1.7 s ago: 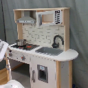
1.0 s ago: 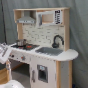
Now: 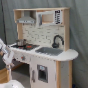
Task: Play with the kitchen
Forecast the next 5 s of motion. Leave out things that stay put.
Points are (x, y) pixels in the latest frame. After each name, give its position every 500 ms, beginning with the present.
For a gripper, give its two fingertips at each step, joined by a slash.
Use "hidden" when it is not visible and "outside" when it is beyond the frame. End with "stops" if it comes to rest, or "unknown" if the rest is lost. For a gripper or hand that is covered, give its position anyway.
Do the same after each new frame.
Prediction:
white robot gripper: (15, 60)/(14, 66) (16, 60)/(16, 66) (17, 61)/(17, 67) (18, 63)/(18, 68) (18, 66)/(18, 71) (18, 67)/(18, 73) (18, 68)/(18, 73) (18, 68)/(18, 73) (18, 70)/(19, 74) (18, 72)/(19, 77) (16, 73)/(16, 78)

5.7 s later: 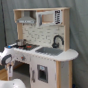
white toy oven door with window: (8, 76) (6, 76) (5, 76) (4, 75) (3, 75) stops
white robot gripper: (11, 74)/(11, 79) (8, 74)/(7, 79) (5, 74)/(3, 79) (3, 74)/(1, 78) (1, 69)/(0, 75) (0, 65)/(0, 73) (1, 65)/(0, 72) (1, 65)/(0, 71) (3, 65)/(2, 70) (5, 65)/(3, 69) (5, 65)/(2, 71)

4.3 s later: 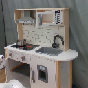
white robot gripper: (5, 65)/(3, 69) (5, 65)/(2, 70) (5, 65)/(1, 72) (4, 64)/(0, 71) (3, 62)/(0, 69) (2, 60)/(0, 67) outside outside outside outside outside

